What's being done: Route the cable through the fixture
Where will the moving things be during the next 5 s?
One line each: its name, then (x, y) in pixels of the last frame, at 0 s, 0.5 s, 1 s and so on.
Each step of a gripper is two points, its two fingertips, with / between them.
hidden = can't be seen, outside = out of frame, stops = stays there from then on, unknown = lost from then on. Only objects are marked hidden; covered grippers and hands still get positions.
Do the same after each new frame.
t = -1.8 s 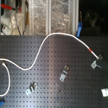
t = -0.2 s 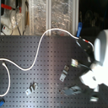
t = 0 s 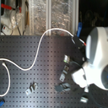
robot's right gripper: (82, 64)/(83, 64) (83, 62)/(84, 61) (92, 61)/(93, 60) (95, 72)/(96, 71) (104, 80)/(105, 80) (105, 74)/(106, 74) (101, 67)/(102, 67) (96, 62)/(97, 61) (95, 57)/(95, 57) (98, 59)/(99, 58) (97, 59)/(98, 59)

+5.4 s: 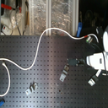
robot's right gripper: (95, 58)/(96, 58) (94, 55)/(95, 55) (95, 56)/(96, 55) (95, 56)/(95, 55) (93, 58)/(94, 57) (91, 59)/(92, 59) (83, 62)/(84, 61) (82, 63)/(82, 63) (86, 64)/(87, 64) (96, 67)/(97, 66) (92, 73)/(93, 72)

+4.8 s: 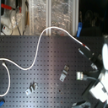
robot's right gripper: (95, 71)/(95, 70) (90, 75)/(90, 74) (94, 81)/(95, 80) (104, 82)/(104, 80) (106, 77)/(106, 75) (105, 75)/(105, 74) (104, 74)/(104, 73) (101, 72)/(101, 70) (98, 71)/(98, 70) (95, 71)/(95, 70) (92, 69)/(92, 68)

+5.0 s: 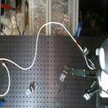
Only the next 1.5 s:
white cable with red mark: (36, 45) (36, 44) (34, 44) (34, 43)
robot's right gripper: (92, 69)/(92, 68) (89, 66)/(88, 64) (84, 63)/(84, 62) (82, 63)/(82, 62)

